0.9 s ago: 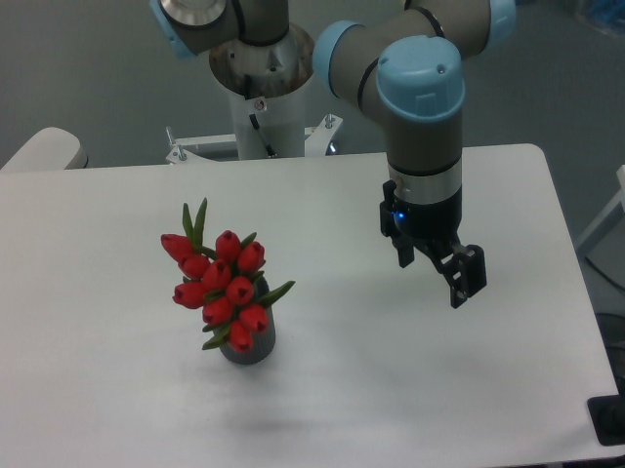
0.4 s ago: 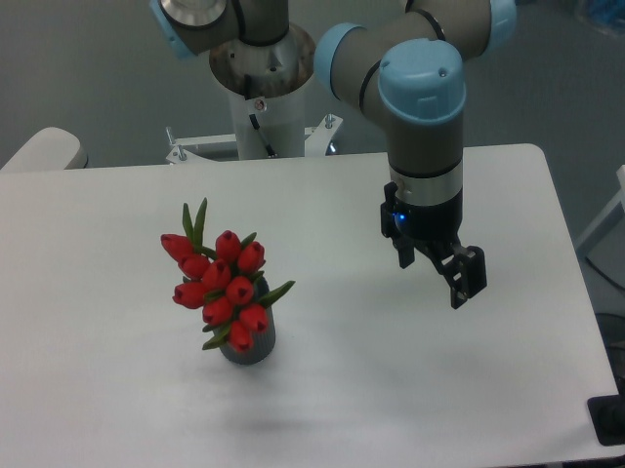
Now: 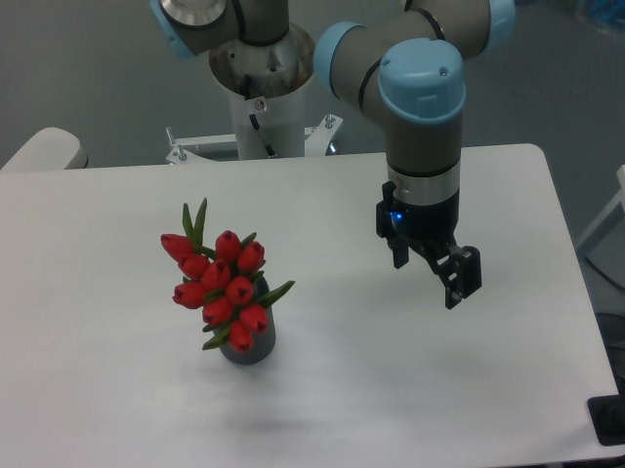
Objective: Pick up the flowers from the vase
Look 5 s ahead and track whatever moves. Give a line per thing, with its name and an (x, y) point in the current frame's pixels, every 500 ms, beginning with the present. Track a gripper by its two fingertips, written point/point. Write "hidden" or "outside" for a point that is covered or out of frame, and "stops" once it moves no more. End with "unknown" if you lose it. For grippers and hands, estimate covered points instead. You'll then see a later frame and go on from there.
red tulip bouquet: (225, 284) (225, 284) (225, 284) (225, 284) (225, 284) (225, 284) (221, 283) (214, 281) (216, 277) (222, 268) (224, 244)
gripper: (454, 300)/(405, 264) (422, 299)/(375, 262) (372, 288)/(322, 252) (326, 291)/(278, 251) (287, 296)/(242, 253) (266, 302)/(223, 259) (242, 313)/(203, 267) (233, 312)/(211, 287) (229, 307)/(215, 291) (237, 299)/(222, 283) (240, 280)/(222, 264)

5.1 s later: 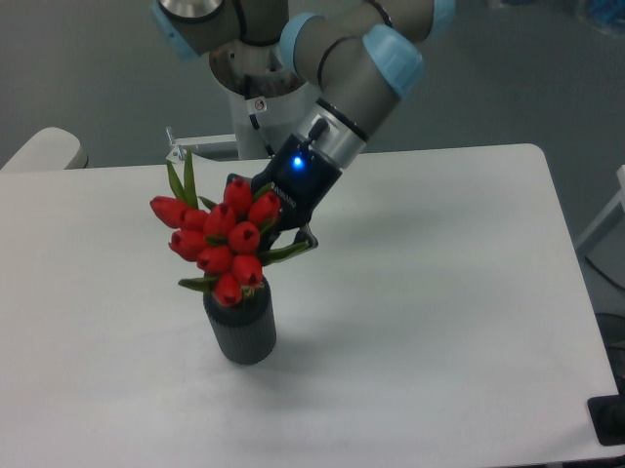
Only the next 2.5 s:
red tulip bouquet: (224, 241) (215, 199) (219, 166) (331, 202) (437, 268) (456, 291)
gripper: (239, 277)/(221, 262) (224, 245)/(205, 229) (229, 223)/(208, 207) (337, 250)/(312, 236) (442, 314)/(415, 301) (464, 331)/(439, 319)

